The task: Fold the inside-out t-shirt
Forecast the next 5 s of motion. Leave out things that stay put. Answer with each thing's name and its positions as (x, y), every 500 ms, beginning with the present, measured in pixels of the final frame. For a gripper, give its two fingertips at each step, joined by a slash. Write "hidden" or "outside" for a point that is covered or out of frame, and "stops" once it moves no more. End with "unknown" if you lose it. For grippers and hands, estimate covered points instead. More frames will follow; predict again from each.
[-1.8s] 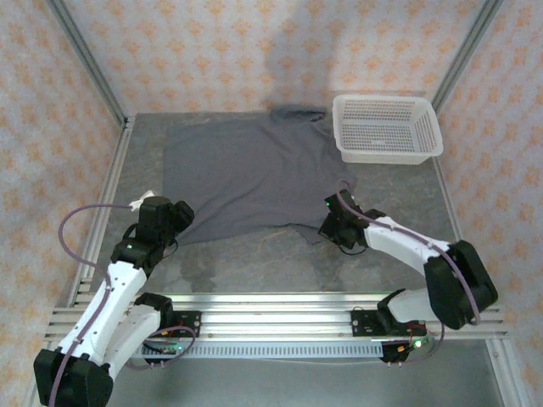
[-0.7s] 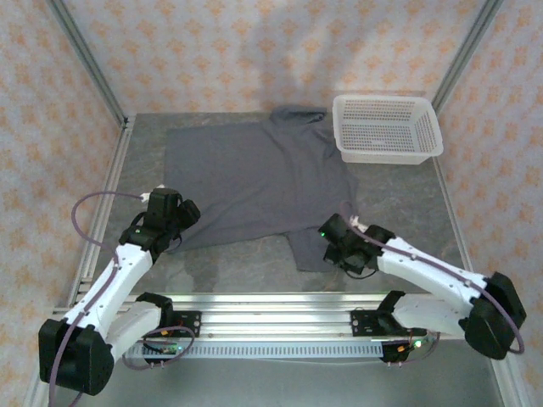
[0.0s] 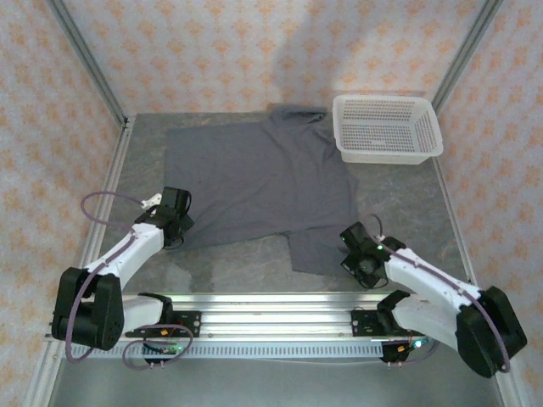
dark grey t-shirt: (266, 184) (266, 184) (263, 190) (260, 197) (259, 199) (259, 199) (260, 199) (263, 201) (264, 202) stops
robot's left gripper: (169, 229)/(180, 220) (175, 224)/(182, 219) (182, 223)/(182, 223) (167, 233)/(167, 233) (156, 233)/(163, 224) (150, 244)/(158, 235) (151, 251)/(159, 242) (161, 259)/(170, 250) (159, 269)/(169, 258) (155, 269)/(163, 260) (157, 265)/(157, 265)
robot's right gripper: (356, 272)/(356, 272) (357, 243)/(357, 243) (337, 222)/(337, 222) (328, 243)/(328, 243) (348, 231)/(354, 236) (341, 254)/(347, 258) (347, 249)/(347, 249) (360, 236)/(360, 236) (358, 231)/(358, 231) (357, 231)/(357, 231) (362, 244)/(362, 244)

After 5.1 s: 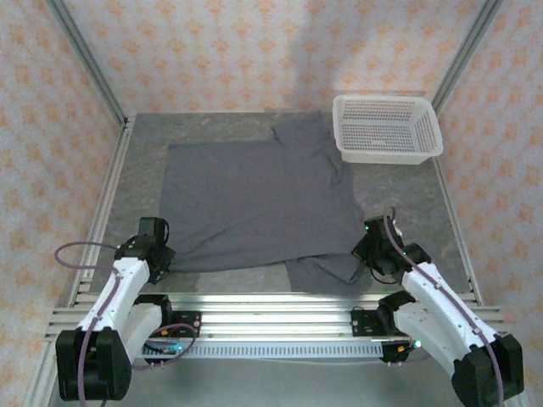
dark grey t-shirt: (266, 205) (271, 192) (272, 186) (272, 181) (272, 181) (272, 181) (271, 180) stops
robot's left gripper: (159, 265)/(159, 265) (157, 228)/(157, 228) (157, 198)/(157, 198) (161, 202)/(161, 202) (153, 204)/(160, 196) (202, 199)/(215, 195) (211, 212)/(228, 210) (208, 220)/(236, 219) (202, 221)/(231, 220) (198, 209)/(198, 209) (171, 216)/(171, 216)
robot's right gripper: (364, 251)/(364, 251) (365, 215)/(365, 215) (365, 195)/(365, 195) (357, 191)/(357, 191) (357, 184)/(362, 188) (349, 243)/(357, 250) (351, 248)/(351, 248) (329, 199)/(329, 199) (321, 132)/(326, 135) (346, 180)/(346, 180) (350, 206)/(350, 206)

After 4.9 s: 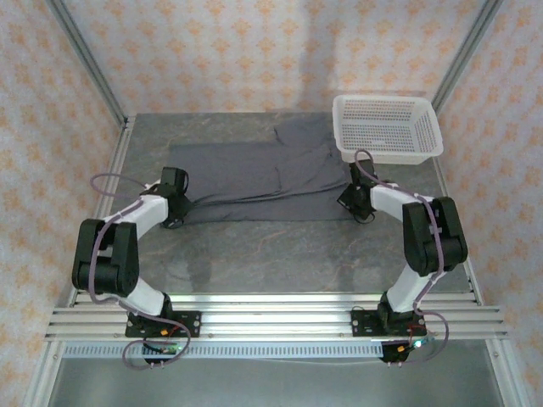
dark grey t-shirt: (268, 176) (268, 191) (273, 203) (273, 203) (273, 203) (273, 203) (273, 203) (273, 203) (273, 203) (273, 203) (262, 207)
robot's left gripper: (176, 212)/(176, 212) (164, 232)/(164, 232) (162, 251)/(162, 251) (165, 204)/(170, 199) (168, 197)/(174, 192) (166, 198)/(172, 192) (169, 193)/(177, 187) (166, 188)/(175, 181) (170, 175)/(179, 166) (173, 169)/(178, 165) (161, 176)/(161, 176)
robot's right gripper: (350, 205)/(350, 205) (353, 213)/(353, 213) (361, 235)/(364, 237) (349, 167)/(354, 169) (343, 166)/(351, 168) (340, 163)/(344, 165) (340, 168)/(346, 171) (340, 166)/(348, 170) (342, 167)/(342, 167) (341, 167)/(341, 167) (337, 180)/(337, 180)

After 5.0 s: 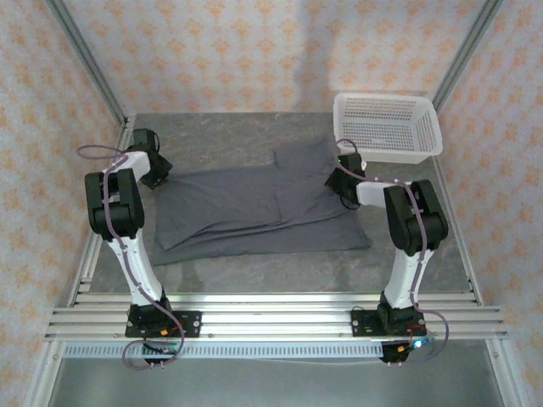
dark grey t-shirt: (262, 207) (259, 211) (255, 215) (254, 216) (254, 216) (254, 216) (254, 216) (254, 218) (256, 225) (255, 231) (255, 233)
robot's left gripper: (160, 176)/(160, 176) (160, 179)/(160, 179) (160, 186)/(160, 186) (160, 186)/(160, 186) (161, 185)/(161, 185) (162, 185)/(162, 185) (157, 175)/(157, 175) (147, 181)/(147, 181) (145, 205)/(145, 205) (140, 207)/(140, 207) (140, 226)/(145, 219)
robot's right gripper: (337, 181)/(337, 181) (326, 185)/(328, 186) (320, 200)/(322, 201) (331, 170)/(338, 174) (327, 171)/(336, 175) (333, 174)/(334, 174) (336, 156)/(336, 156) (344, 165)/(344, 165) (350, 182)/(350, 182) (358, 186)/(358, 186) (354, 221)/(359, 225)

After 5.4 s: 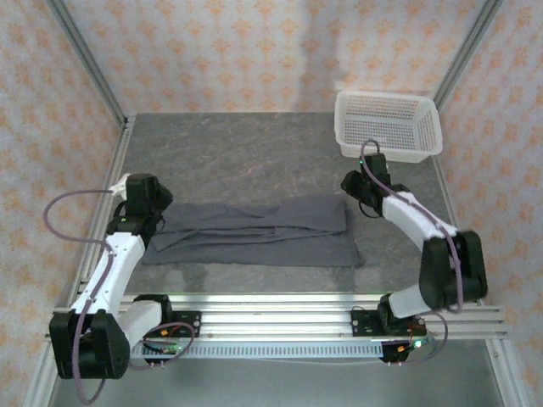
dark grey t-shirt: (255, 233) (255, 233) (253, 234) (253, 235) (252, 236) (250, 233) (244, 225) (239, 217) (237, 212) stops
robot's left gripper: (150, 202)/(159, 192) (195, 209)/(208, 204) (195, 215)/(209, 211) (196, 216)/(210, 212) (206, 218)/(214, 216) (203, 234)/(203, 234) (206, 214)/(206, 214) (230, 163)/(230, 163) (211, 148)/(211, 148) (211, 138)/(211, 138) (212, 124)/(212, 124)
robot's right gripper: (348, 182)/(358, 188) (340, 188)/(340, 188) (340, 210)/(340, 210) (347, 223)/(356, 230) (305, 215)/(313, 218) (306, 213)/(312, 215) (329, 221)/(332, 222) (280, 229)/(283, 231) (259, 240)/(262, 241) (268, 214)/(271, 214) (263, 237)/(266, 238)

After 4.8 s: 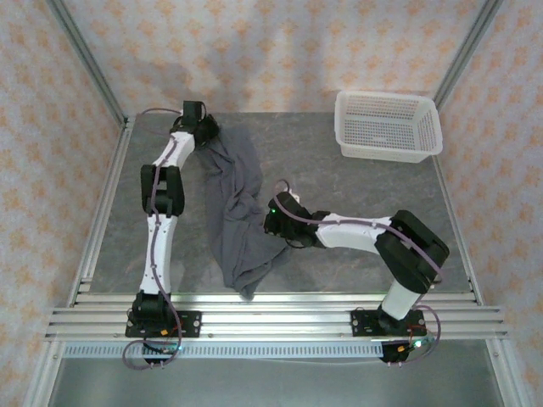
dark grey t-shirt: (238, 213) (231, 214) (231, 214) (231, 214) (231, 214) (231, 214) (230, 213) (230, 212) (231, 211) (233, 209) (232, 184)
robot's left gripper: (213, 129)/(213, 129) (208, 122)/(208, 122) (198, 131)/(205, 122) (203, 182)/(215, 175) (193, 247)/(207, 240) (191, 263)/(205, 254) (194, 280)/(208, 269) (201, 278)/(209, 270) (215, 266)/(215, 265) (213, 266)/(213, 266) (210, 203)/(210, 203)
robot's right gripper: (268, 222)/(271, 223) (259, 250)/(261, 251) (265, 237)/(272, 238) (278, 249)/(291, 249) (267, 260)/(279, 261) (263, 263)/(266, 264) (264, 252)/(264, 252) (266, 252)/(266, 252) (267, 251)/(267, 251) (276, 256)/(276, 256) (266, 186)/(266, 186)

